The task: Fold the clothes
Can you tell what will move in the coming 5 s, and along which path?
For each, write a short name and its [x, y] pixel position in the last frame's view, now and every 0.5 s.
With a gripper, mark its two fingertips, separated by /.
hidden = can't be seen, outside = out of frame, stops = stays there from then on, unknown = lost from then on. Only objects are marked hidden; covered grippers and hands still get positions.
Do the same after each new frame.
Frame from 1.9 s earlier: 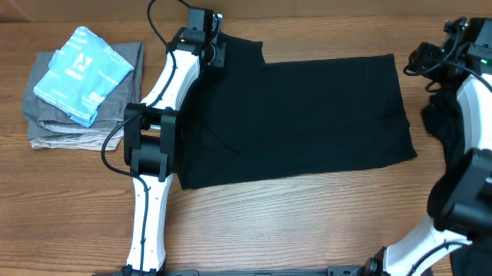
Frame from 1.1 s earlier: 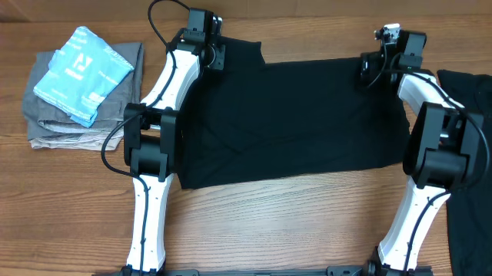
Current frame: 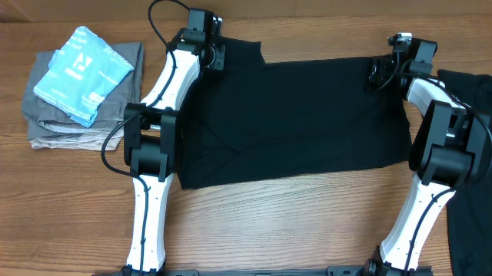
black t-shirt: [291, 116] [291, 116] [291, 117] [291, 124] [291, 136] [291, 146] stops
robot's left gripper: [214, 56]/[214, 56] [213, 58]/[213, 59] [210, 63]/[210, 63] [201, 66]/[201, 66] [201, 104]/[201, 104] [213, 124]/[214, 124] [206, 157]/[206, 157] [205, 158]/[205, 158] [188, 161]/[213, 162] [215, 152]/[215, 152] [228, 173]/[228, 173]
robot's right gripper: [371, 65]/[396, 65] [381, 64]/[385, 64] [377, 69]/[377, 69] [401, 69]/[401, 69] [401, 98]/[401, 98] [406, 120]/[406, 120] [409, 135]/[409, 135] [406, 142]/[406, 143] [395, 126]/[415, 139] [391, 123]/[391, 123] [358, 151]/[358, 151]

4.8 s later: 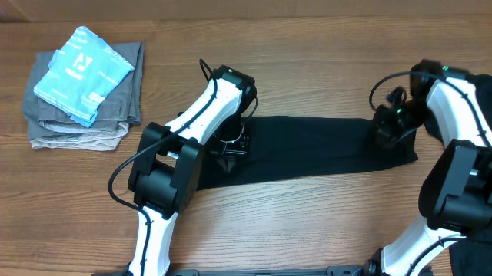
black t-shirt: [291, 149] [288, 141] [285, 133] stops
robot's left gripper: [227, 170]/[227, 170] [228, 171]/[228, 171] [221, 149]/[221, 149] [222, 101]/[222, 101] [224, 115]/[225, 115] [215, 112]/[215, 112] stops
robot's right gripper: [368, 143]/[368, 143] [343, 145]/[344, 145] [338, 135]/[338, 135] [349, 124]/[351, 124] [376, 122]/[377, 123] [371, 133]/[372, 133] [375, 149]/[375, 149] [379, 143]/[381, 144] [378, 133]/[391, 145] [378, 140]/[388, 150] [383, 155]/[383, 156]

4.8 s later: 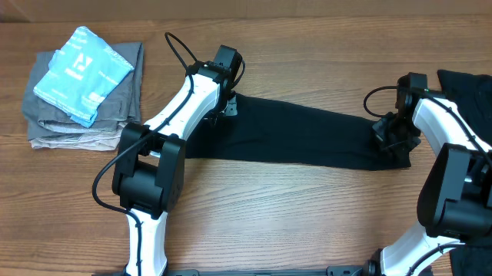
robot's left gripper: [215, 114]/[215, 114] [215, 114]/[215, 114] [215, 114]/[216, 113] [215, 114]/[216, 113] [215, 113]/[215, 113] [224, 112]/[224, 112] [280, 102]/[280, 102] [275, 115]/[291, 126] [270, 119]/[279, 139] [270, 128]/[276, 146] [275, 127]/[279, 140]
robot's right gripper: [381, 147]/[384, 149] [385, 160]/[385, 160] [381, 172]/[382, 172] [383, 163]/[397, 173] [397, 135]/[397, 135] [396, 132]/[396, 132] [387, 105]/[409, 122] [386, 103]/[415, 125] stops

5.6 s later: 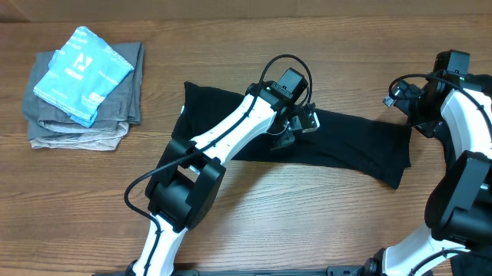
robot's left gripper: [278, 129]/[282, 143] [277, 127]/[284, 146] [272, 136]/[277, 152] [272, 138]/[273, 142] [262, 145]/[262, 145] [257, 147]/[262, 155] [284, 126]/[285, 127] [298, 140]/[298, 140] [301, 152]/[301, 152] [307, 156]/[307, 156] [311, 129]/[311, 129]

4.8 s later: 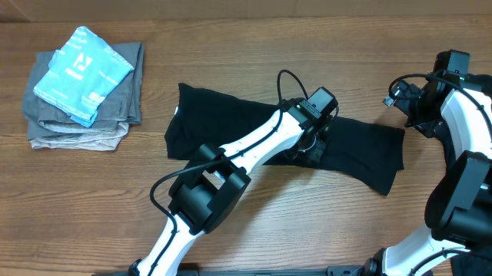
black t-shirt: [279, 137] [279, 137] [279, 137] [279, 137] [279, 137] [279, 137] [280, 137] [280, 137] [306, 133] [334, 129] [313, 128]
robot's left gripper: [312, 154]/[312, 154] [280, 109]/[280, 109] [211, 89]/[244, 86] [200, 88]/[239, 82] stops
robot's right gripper: [386, 103]/[415, 125] [386, 103]/[415, 125] [388, 96]/[417, 117] [380, 117]/[410, 138] [381, 141]/[413, 157] [380, 148]/[403, 158] [389, 148]/[392, 149] [384, 146]/[396, 151] [407, 138]/[408, 138] [446, 113]/[446, 114] [377, 94]/[378, 95]

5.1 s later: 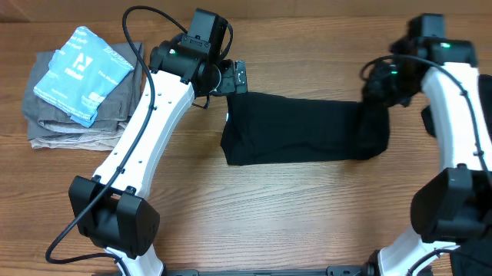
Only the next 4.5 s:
black t-shirt: [307, 128] [296, 129] [295, 130] [295, 130] [295, 130] [295, 130] [295, 130] [295, 130] [292, 132] [289, 133]
robot's right gripper: [362, 94]/[363, 95] [319, 106]/[319, 106] [284, 104]/[309, 109] [323, 112]/[339, 116] [305, 130]/[324, 123] [302, 139]/[317, 129] [302, 146]/[321, 135] [312, 140]/[312, 139] [301, 151]/[304, 149] [295, 139]/[299, 137]

